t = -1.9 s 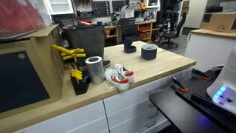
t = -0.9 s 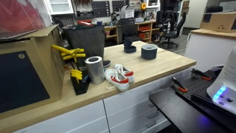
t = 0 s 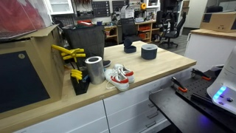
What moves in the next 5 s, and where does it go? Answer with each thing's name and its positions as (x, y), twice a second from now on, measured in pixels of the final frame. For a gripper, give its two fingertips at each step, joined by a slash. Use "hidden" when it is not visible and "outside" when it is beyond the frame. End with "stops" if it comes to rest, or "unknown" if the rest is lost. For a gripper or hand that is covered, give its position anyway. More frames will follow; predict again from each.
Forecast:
gripper: (171, 31)/(161, 32) (171, 31)/(161, 32) (171, 31)/(161, 32) (170, 30)/(160, 31) (163, 31)/(153, 31) (156, 31)/(147, 32) (155, 34)/(146, 36) (154, 36)/(146, 38) (154, 36)/(146, 38) (154, 36)/(146, 38) (155, 38)/(147, 41)

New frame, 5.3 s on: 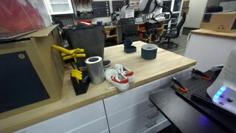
small white cylinder: hidden hidden hidden hidden hidden hidden hidden hidden (148, 40) (145, 42) (141, 51)
gripper: (155, 40)/(148, 43) (154, 43)/(148, 46) (152, 46)/(147, 49) (153, 47)/(149, 50) (153, 49)/(149, 52) (153, 50)/(149, 52) (150, 52)/(149, 53) (149, 48)/(147, 49) (149, 40)/(147, 40) (146, 43)/(144, 43) (142, 52)/(140, 52)

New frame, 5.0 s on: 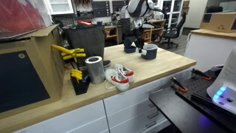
small white cylinder: (141, 51) (145, 58) (146, 64) (146, 65) (145, 66) stops
gripper: (142, 52)/(140, 52) (146, 59)/(144, 60) (147, 65)/(145, 66) (147, 62)/(144, 64) (147, 51)/(142, 54) (149, 43)/(143, 45) (152, 39)/(146, 41) (153, 39)/(147, 41) (153, 42)/(147, 43) (151, 45)/(145, 47) (151, 47)/(145, 48)

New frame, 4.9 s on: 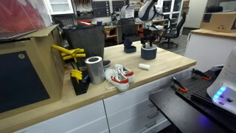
gripper: (151, 47)/(145, 48) (151, 47)/(145, 49) (151, 47)/(145, 49) (152, 49)/(146, 51) (151, 49)/(146, 51) (151, 49)/(149, 50) (149, 50)/(148, 50) (151, 50)/(147, 52) (152, 51)/(148, 53) (152, 54)/(151, 54) (150, 53)/(150, 53)

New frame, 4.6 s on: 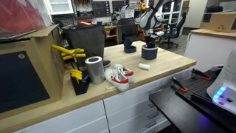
gripper: (151, 55)/(151, 55) (150, 51)/(150, 51) (149, 45)/(149, 45) (150, 46)/(150, 46) (151, 49)/(150, 49) (150, 49)/(149, 49) (150, 48)/(148, 49) (152, 47)/(147, 48) (153, 49)/(147, 51) (152, 50)/(147, 51) (151, 50)/(146, 51)

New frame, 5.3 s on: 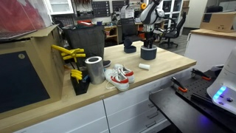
gripper: (150, 50)/(147, 51) (151, 49)/(148, 52) (151, 50)/(148, 52) (150, 51)/(148, 52) (149, 52)/(149, 52) (149, 50)/(149, 50) (148, 45)/(148, 46) (151, 37)/(149, 38) (151, 30)/(146, 32) stops

